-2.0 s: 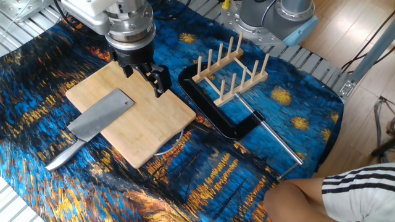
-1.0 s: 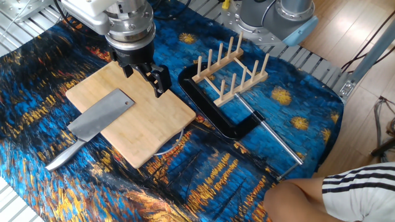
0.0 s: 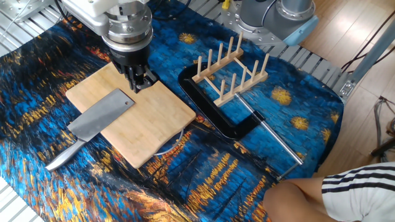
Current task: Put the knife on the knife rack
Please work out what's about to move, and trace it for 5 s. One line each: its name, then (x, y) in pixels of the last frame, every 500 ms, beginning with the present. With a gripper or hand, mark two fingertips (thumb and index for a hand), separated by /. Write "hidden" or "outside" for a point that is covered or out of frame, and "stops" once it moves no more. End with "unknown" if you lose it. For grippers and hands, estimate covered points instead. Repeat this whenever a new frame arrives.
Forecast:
gripper: (136, 88)/(136, 87) (138, 89)/(138, 89) (138, 89)/(138, 89) (138, 89)/(138, 89) (135, 88)/(135, 88) (136, 88)/(136, 88) (135, 94)/(125, 87) (122, 114)/(111, 107) (116, 116)/(104, 108) (109, 122)/(94, 113) (90, 137)/(73, 129)

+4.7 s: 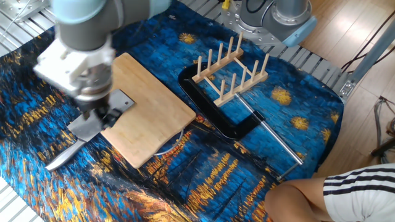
gripper: (105, 126)/(89, 116) (88, 140)/(71, 131) (85, 140)/(68, 131) (83, 140)/(67, 129) (83, 142)/(68, 130) (86, 140)/(71, 128) (87, 138)/(72, 126) (89, 143)/(75, 130) (93, 147)/(79, 135) (95, 146)/(81, 133) (95, 143)/(81, 130)

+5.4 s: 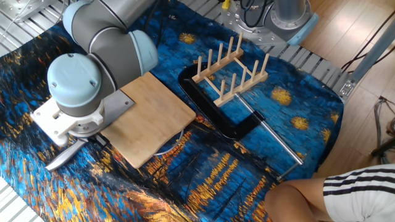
steel cleaver knife: (94, 125) (94, 125) (94, 125) (94, 125) (94, 125) (95, 126) (94, 125) (95, 125) (96, 126) (98, 128) (86, 113)
gripper: (94, 141)/(81, 128) (94, 140)/(81, 127) (95, 141)/(82, 128) (97, 145)/(84, 131) (97, 145)/(85, 132) (94, 140)/(81, 126) (94, 140)/(81, 126) (96, 142)/(83, 128) (97, 145)/(84, 130) (92, 137)/(84, 129) (87, 122)/(87, 122)

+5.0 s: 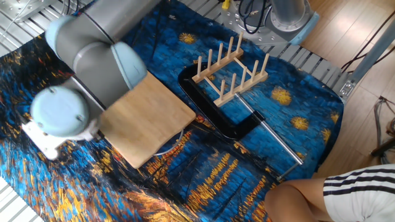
steel cleaver knife: (86, 113) (85, 110) (84, 107) (82, 105) (81, 103) (81, 103) (80, 103) (79, 103) (76, 102) (69, 98) (57, 89)
gripper: (89, 124)/(88, 124) (79, 111)/(78, 110) (80, 119)/(64, 105) (79, 120)/(61, 106) (80, 121)/(62, 107) (81, 121)/(65, 107) (81, 117)/(65, 104) (80, 118)/(66, 105) (77, 116)/(70, 110) (64, 109)/(62, 107) (54, 98)/(54, 98)

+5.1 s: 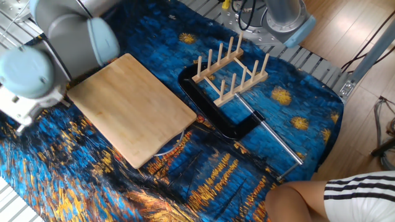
steel cleaver knife: (54, 88) (60, 90) (70, 93) (84, 97) (94, 106) (97, 118) (95, 125) (91, 129) stops
gripper: (53, 95)/(52, 95) (54, 93)/(53, 93) (65, 96)/(65, 96) (81, 98)/(81, 98) (92, 109)/(92, 109) (93, 122)/(92, 122) (88, 130)/(88, 130) (85, 132)/(85, 132) stops

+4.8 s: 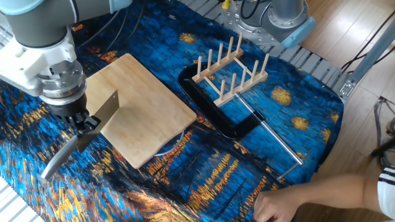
steel cleaver knife: (86, 130) (96, 120) (122, 100) (125, 115) (125, 113) (154, 91) (169, 80) (171, 80) (180, 80) (201, 70) (207, 70)
wooden peg rack: (230, 72) (230, 72) (230, 72) (230, 72) (230, 72) (230, 72) (230, 72) (230, 72) (230, 72) (227, 76) (216, 83)
black C-clamp: (233, 118) (233, 118) (233, 118) (233, 118) (233, 118) (233, 118) (233, 118) (233, 118) (233, 118) (229, 122) (218, 130)
human hand: (270, 221)/(260, 220) (270, 221)/(260, 220) (270, 221)/(260, 220) (270, 221)/(260, 220) (270, 221)/(260, 220) (270, 221)/(260, 220) (267, 152)/(264, 137) (268, 138)/(264, 122) (269, 137)/(266, 123) (265, 142)/(261, 128) (254, 150)/(250, 135)
gripper: (81, 134)/(80, 134) (90, 122)/(90, 122) (113, 101)/(113, 100) (120, 114)/(120, 114) (122, 121)/(122, 121) (152, 102)/(151, 102) (174, 83)/(173, 83) (168, 92)/(168, 92) (186, 76)/(185, 76) (204, 62)/(204, 62) (209, 64)/(209, 64)

